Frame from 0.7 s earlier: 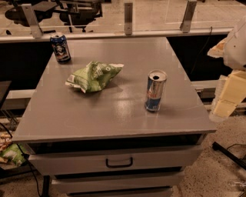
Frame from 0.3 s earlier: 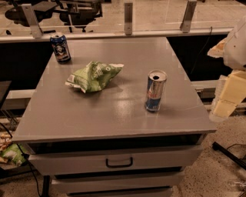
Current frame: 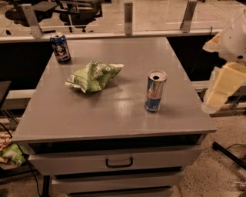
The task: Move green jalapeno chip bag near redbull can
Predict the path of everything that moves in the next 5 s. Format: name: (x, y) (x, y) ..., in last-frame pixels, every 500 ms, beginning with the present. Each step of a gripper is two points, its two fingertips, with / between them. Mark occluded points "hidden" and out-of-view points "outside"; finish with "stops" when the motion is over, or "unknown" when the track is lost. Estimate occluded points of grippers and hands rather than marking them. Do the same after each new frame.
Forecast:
green jalapeno chip bag: (94, 77) (94, 77) (94, 77) (94, 77) (94, 77) (94, 77) (94, 77) (94, 77) (95, 76) (100, 75) (109, 73)
robot gripper with yellow fingers: (208, 111)/(206, 98) (182, 90)/(182, 80) (159, 81)/(160, 72) (138, 78)/(141, 69) (116, 74)/(121, 67) (106, 78)/(111, 69) (101, 81)/(106, 71) (99, 83)/(103, 73) (103, 80)/(106, 75) (110, 78)/(111, 74) (119, 76)/(120, 72)

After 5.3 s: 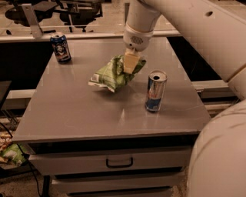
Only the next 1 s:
green jalapeno chip bag: (116, 73) (126, 75) (132, 77)
robot gripper with yellow fingers: (127, 77)/(129, 72) (136, 78)/(138, 73) (143, 78)/(145, 74)

